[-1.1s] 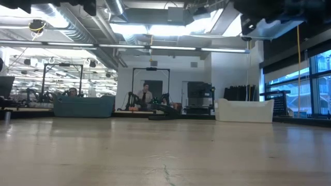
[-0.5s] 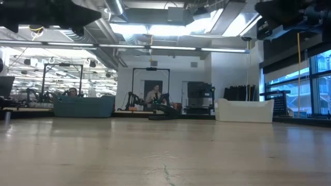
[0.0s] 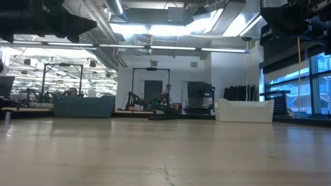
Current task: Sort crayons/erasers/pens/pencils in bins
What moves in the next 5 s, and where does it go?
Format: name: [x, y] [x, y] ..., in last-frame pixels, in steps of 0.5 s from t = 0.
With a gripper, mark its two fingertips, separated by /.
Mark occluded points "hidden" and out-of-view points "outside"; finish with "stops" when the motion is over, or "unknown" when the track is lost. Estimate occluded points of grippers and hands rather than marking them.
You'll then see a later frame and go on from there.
robot's left gripper: [97, 24]/[97, 24] [92, 35]/[92, 35] [90, 33]/[89, 33] [91, 36]/[91, 36] [90, 34]/[90, 34] [90, 27]/[89, 27] [87, 21]/[87, 20] [81, 29]/[81, 29] [82, 32]/[81, 31] stops
robot's right gripper: [262, 11]/[262, 11] [267, 12]/[267, 12] [269, 13]/[269, 13] [273, 15]/[273, 15] [275, 17]/[275, 18] [277, 24]/[277, 24] [284, 20]/[284, 20] [277, 23]/[277, 24] [276, 32]/[275, 32] [277, 31]/[274, 33] [293, 3]/[291, 5]

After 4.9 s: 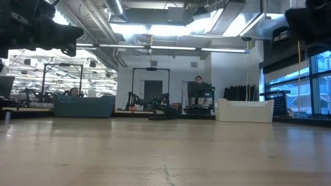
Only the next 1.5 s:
robot's right gripper: [289, 13]/[286, 15] outside outside outside

